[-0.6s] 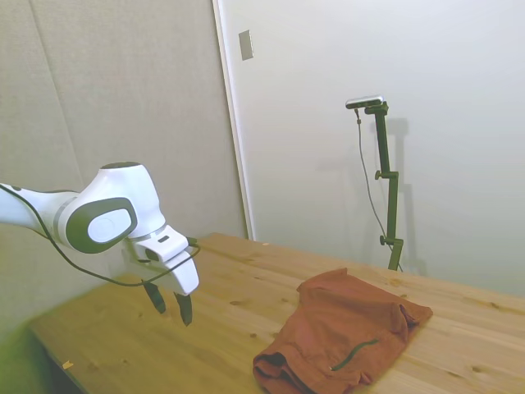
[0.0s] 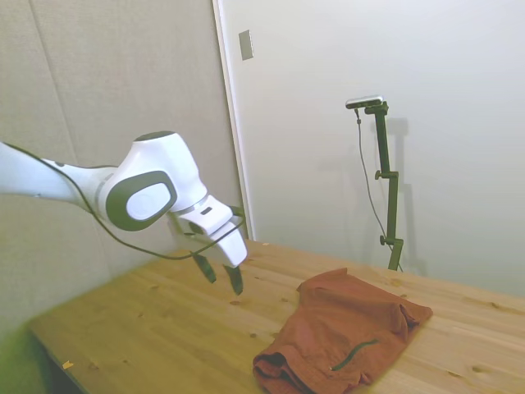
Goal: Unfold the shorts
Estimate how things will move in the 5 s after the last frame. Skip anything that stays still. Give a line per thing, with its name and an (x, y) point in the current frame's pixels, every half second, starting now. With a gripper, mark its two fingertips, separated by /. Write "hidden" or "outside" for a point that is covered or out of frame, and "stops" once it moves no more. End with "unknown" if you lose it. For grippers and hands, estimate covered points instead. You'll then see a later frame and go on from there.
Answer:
rust-orange shorts: (340, 332) (340, 332) (340, 332) (340, 332) (340, 332) (340, 332) (341, 332) (341, 330) (333, 327) (318, 320) (317, 321)
robot gripper: (213, 282)/(239, 295) (288, 279)/(315, 295) (351, 279)/(379, 298) (365, 291)/(392, 311) (379, 304)/(405, 325) (391, 315)/(413, 333) (399, 316)/(408, 324) (369, 288)/(374, 291) (283, 263)/(288, 265) (232, 264)/(237, 265) (234, 263)/(244, 264)

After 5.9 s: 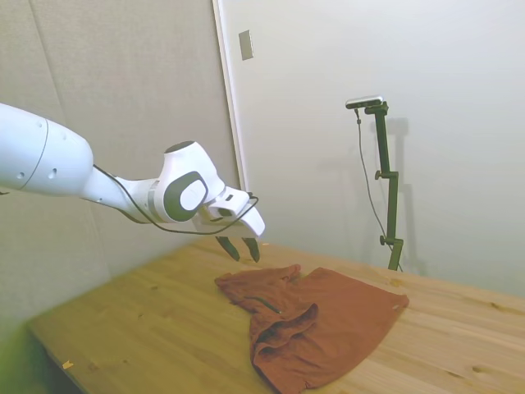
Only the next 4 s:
rust-orange shorts: (316, 322) (316, 322) (316, 322) (316, 322) (316, 322) (316, 321) (310, 320) (284, 322) (261, 332)
robot gripper: (238, 261)/(257, 262) (264, 282)/(291, 283) (290, 304)/(325, 304) (296, 311)/(325, 312) (296, 313)/(316, 315) (298, 307)/(307, 307) (259, 294)/(265, 294) (178, 307)/(183, 306) (144, 336)/(149, 333)

